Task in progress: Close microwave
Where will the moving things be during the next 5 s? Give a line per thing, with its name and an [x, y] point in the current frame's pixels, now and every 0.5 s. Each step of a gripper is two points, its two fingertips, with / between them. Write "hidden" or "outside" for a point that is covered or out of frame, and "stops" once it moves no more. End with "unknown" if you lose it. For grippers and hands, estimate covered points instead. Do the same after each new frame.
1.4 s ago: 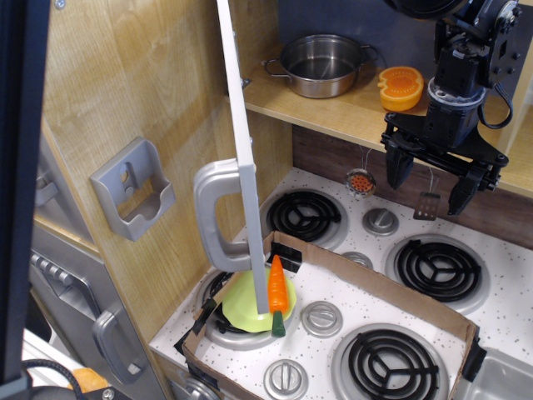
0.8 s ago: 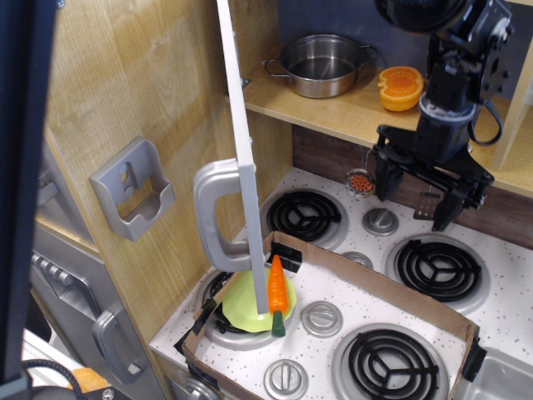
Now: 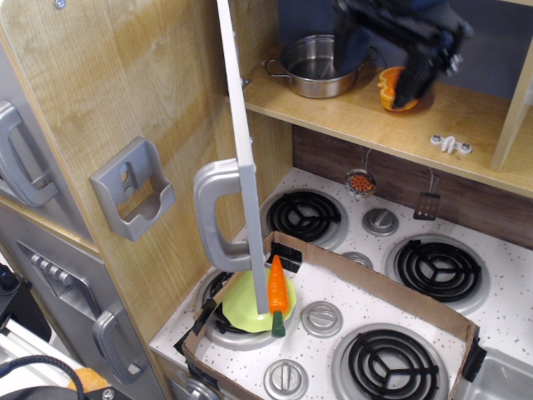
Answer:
gray microwave door: [238, 125] [238, 125] [238, 125] [238, 125] [238, 125] [263, 121] [301, 109] [339, 97] [361, 83] [369, 73] [369, 67]
black robot gripper: [341, 72]/[398, 107] [295, 46]/[333, 57] [229, 24]/[261, 41] [183, 49]/[222, 84] [170, 101]/[210, 134] [195, 122]/[239, 152] [250, 114]/[294, 144] [305, 105]/[349, 134] [340, 88]/[383, 118] [356, 76]/[399, 106] [363, 69]/[406, 99]

